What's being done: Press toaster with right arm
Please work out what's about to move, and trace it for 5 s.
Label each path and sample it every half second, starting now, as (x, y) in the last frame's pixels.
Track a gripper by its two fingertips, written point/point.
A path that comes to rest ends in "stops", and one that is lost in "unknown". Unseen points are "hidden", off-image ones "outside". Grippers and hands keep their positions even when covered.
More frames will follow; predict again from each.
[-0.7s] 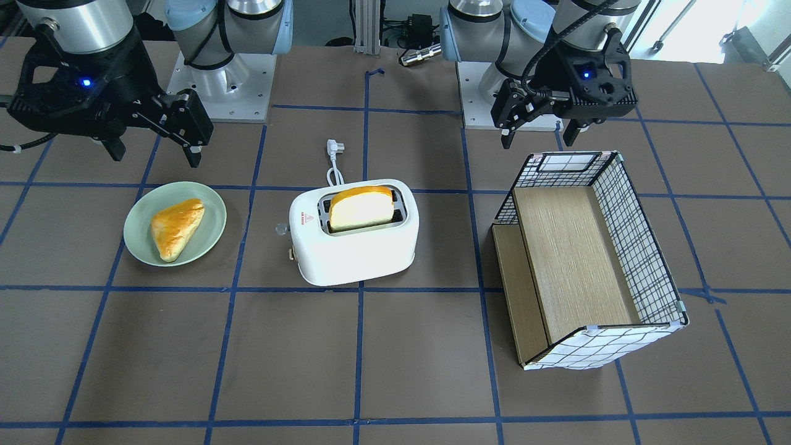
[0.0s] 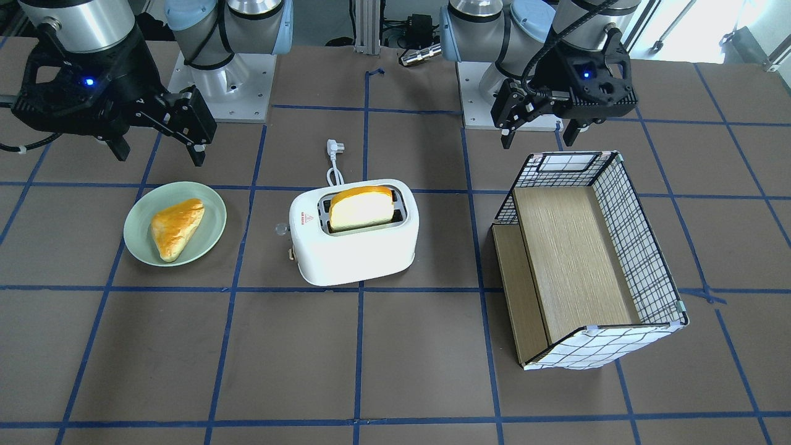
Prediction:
robot's right gripper: (199, 163)/(130, 157) (199, 162)/(130, 156) (202, 161)/(133, 156) (206, 163)/(148, 160) (227, 172)/(220, 172) (260, 190)/(260, 190) (277, 215)/(277, 216) (283, 222)/(283, 222) (284, 228)/(284, 229) (284, 238)/(284, 238) (286, 241)/(286, 241)

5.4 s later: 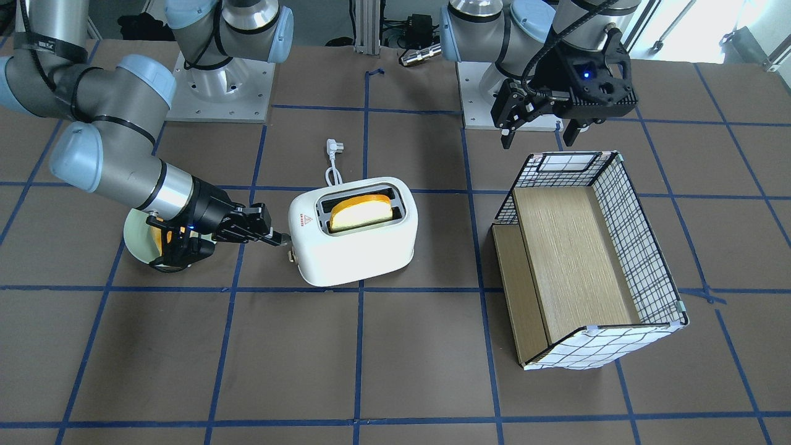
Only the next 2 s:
robot's right gripper: (278, 241)/(278, 241) (238, 216)/(229, 218) (173, 161)/(137, 158) (191, 151)/(143, 143) (197, 156)/(145, 148)

